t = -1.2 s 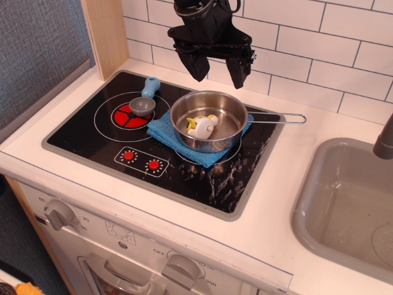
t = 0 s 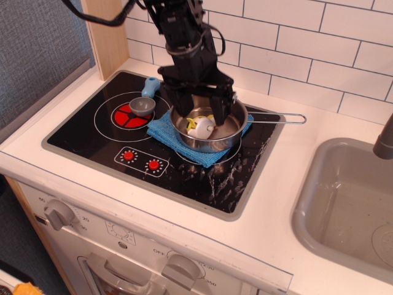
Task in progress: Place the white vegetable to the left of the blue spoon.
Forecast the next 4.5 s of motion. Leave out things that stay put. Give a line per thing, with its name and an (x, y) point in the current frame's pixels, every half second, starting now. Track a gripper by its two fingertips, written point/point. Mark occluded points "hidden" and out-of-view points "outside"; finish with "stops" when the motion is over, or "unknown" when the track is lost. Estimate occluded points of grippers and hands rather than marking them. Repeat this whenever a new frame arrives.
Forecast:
white and yellow toy: (201, 127) (201, 127) (203, 128) (199, 102) (166, 85) (127, 73) (105, 71) (108, 83) (111, 90) (111, 90)
black gripper: (184, 117)/(220, 125) (191, 128)/(220, 135) (196, 128)/(220, 137) (192, 100)/(217, 108) (159, 82)/(184, 89) (119, 71)/(145, 77) (96, 69)/(122, 74) (96, 82)/(126, 86) (96, 84)/(129, 88) (95, 74)/(131, 78)

